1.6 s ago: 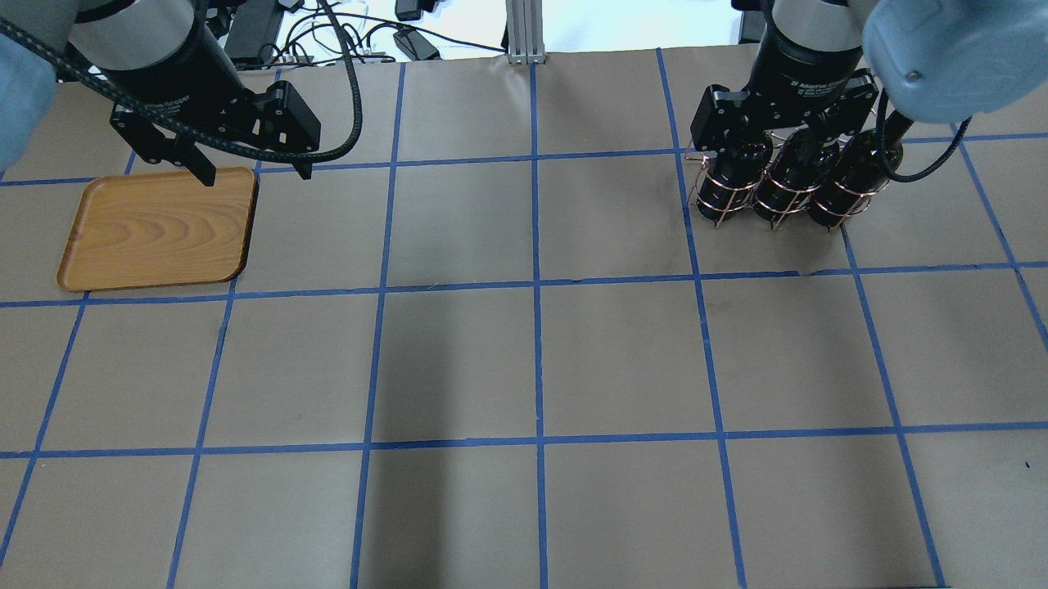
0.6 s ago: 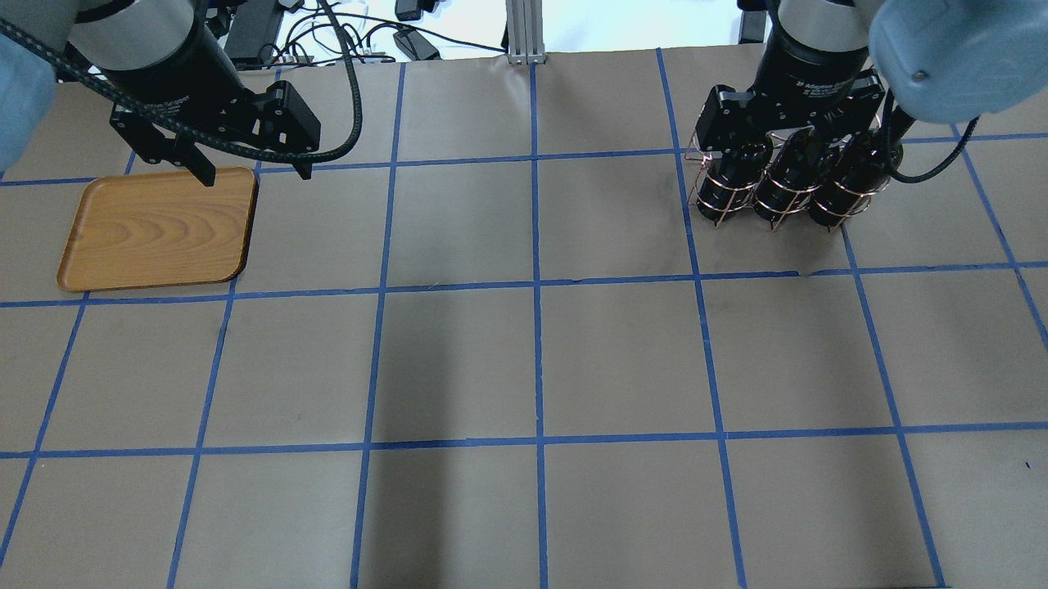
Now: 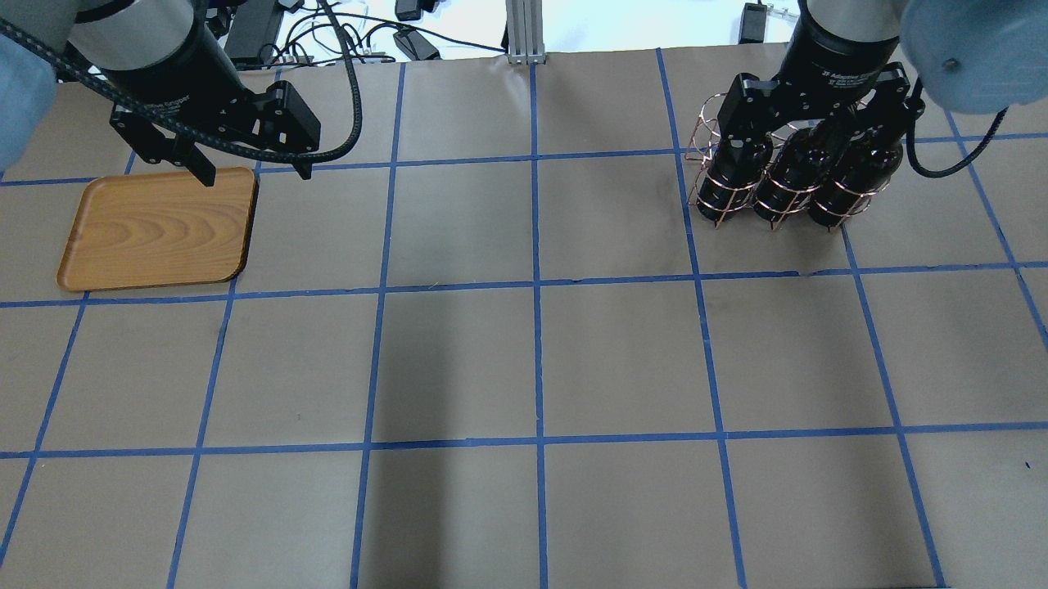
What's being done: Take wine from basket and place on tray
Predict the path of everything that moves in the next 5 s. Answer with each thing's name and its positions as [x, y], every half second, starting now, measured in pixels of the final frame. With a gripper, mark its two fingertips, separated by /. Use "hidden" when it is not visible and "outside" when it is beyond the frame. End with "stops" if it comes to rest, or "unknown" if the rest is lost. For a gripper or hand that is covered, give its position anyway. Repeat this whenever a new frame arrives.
dark wine bottle: [799, 169] [799, 169] [799, 169] [799, 169] [799, 169] [799, 169] [799, 169] [799, 169] [800, 168] [807, 156] [820, 149]
robot's right gripper: [740, 155]/[826, 152] [760, 139]/[847, 135] [810, 115]/[889, 109] [835, 106]/[902, 102] [823, 111]/[880, 108] [819, 113]/[866, 111] [817, 114]/[861, 113] [826, 114]/[850, 113] [829, 114]/[853, 114] [834, 103]/[859, 101] [839, 90]/[866, 87]

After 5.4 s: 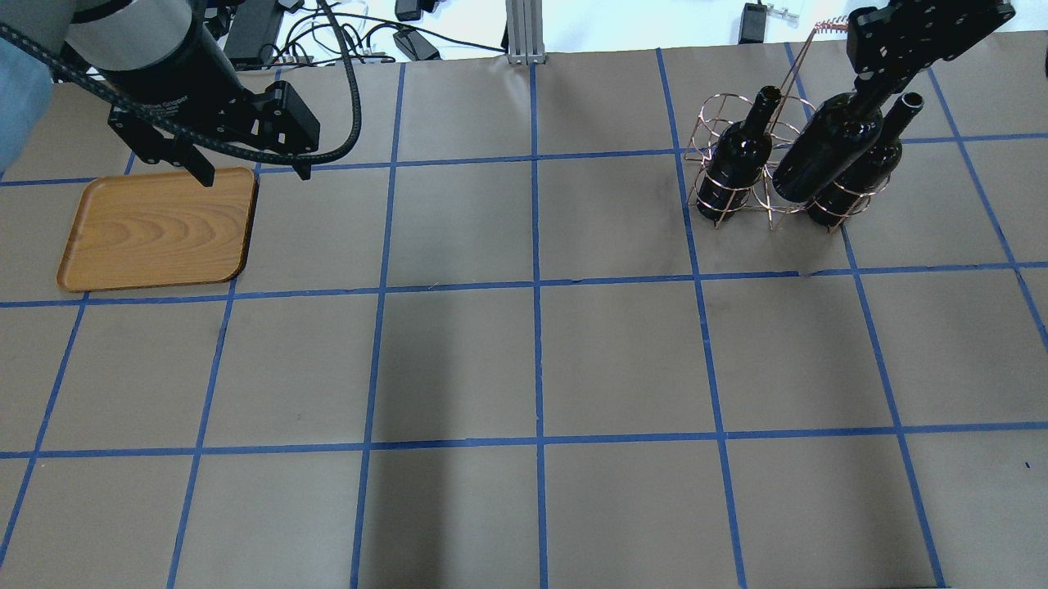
dark wine bottle: [830, 144] [831, 160] [731, 188] [615, 205] [545, 223] [497, 250] [449, 277] [436, 293] stops
robot's left gripper: [217, 182]/[304, 174] [217, 182]/[304, 175] [216, 182]/[303, 174] [215, 181]/[302, 174] [215, 181]/[302, 174] [213, 181]/[301, 174] [188, 175]/[277, 176] [146, 169]/[236, 171] [133, 173]/[225, 174] [150, 186]/[241, 176] [245, 207]/[332, 194]
robot's right gripper: [863, 88]/[893, 84] [876, 95]/[908, 92] [752, 122]/[783, 121] [594, 147]/[623, 149] [492, 185]/[519, 189] [441, 216]/[467, 220] [420, 238]/[446, 241] [414, 245]/[441, 249] [395, 235]/[449, 243] [411, 171]/[493, 188] [588, 93]/[672, 100]

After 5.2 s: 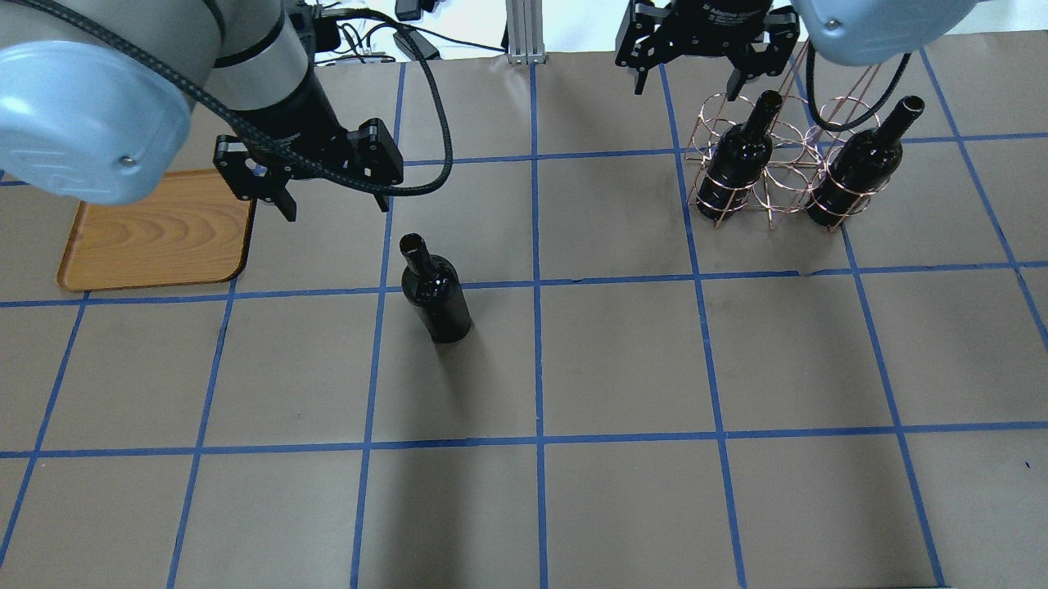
dark wine bottle: [436, 294] [436, 294] [436, 294] [436, 294] [437, 294] [429, 278] [334, 232] [210, 189] [144, 185] [132, 194] [137, 203]
robot's left gripper: [297, 216]/[380, 206] [352, 235]/[427, 229] [368, 255]/[439, 249] [390, 261]/[442, 256] [403, 266]/[439, 262] [402, 255]/[427, 253] [305, 191]/[331, 187] [128, 148]/[153, 145] [72, 151]/[94, 149] [69, 163]/[90, 161] [78, 171]/[99, 168]
robot's right gripper: [641, 84]/[726, 91] [676, 109]/[759, 104] [687, 129]/[770, 120] [684, 140]/[766, 131] [684, 145]/[767, 137] [684, 146]/[768, 138] [685, 148]/[768, 140] stops

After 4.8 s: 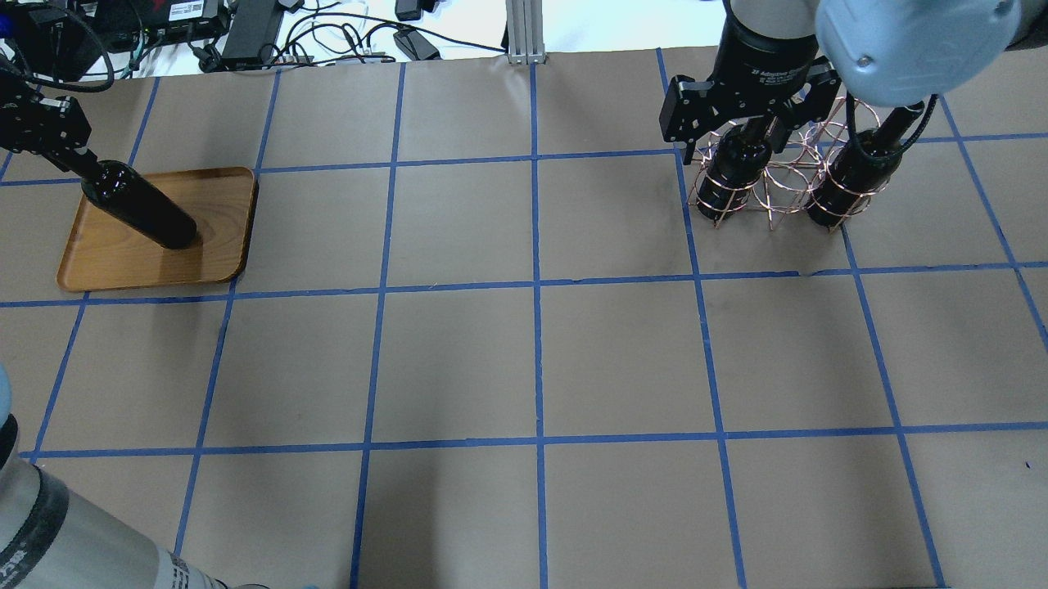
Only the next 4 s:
robot's left gripper: [75, 169]/[96, 166] [81, 173]/[101, 171] [77, 171]/[115, 166] [56, 148]/[115, 142] [106, 116]/[176, 119] [177, 151]/[255, 151] [212, 156]/[298, 159] stops

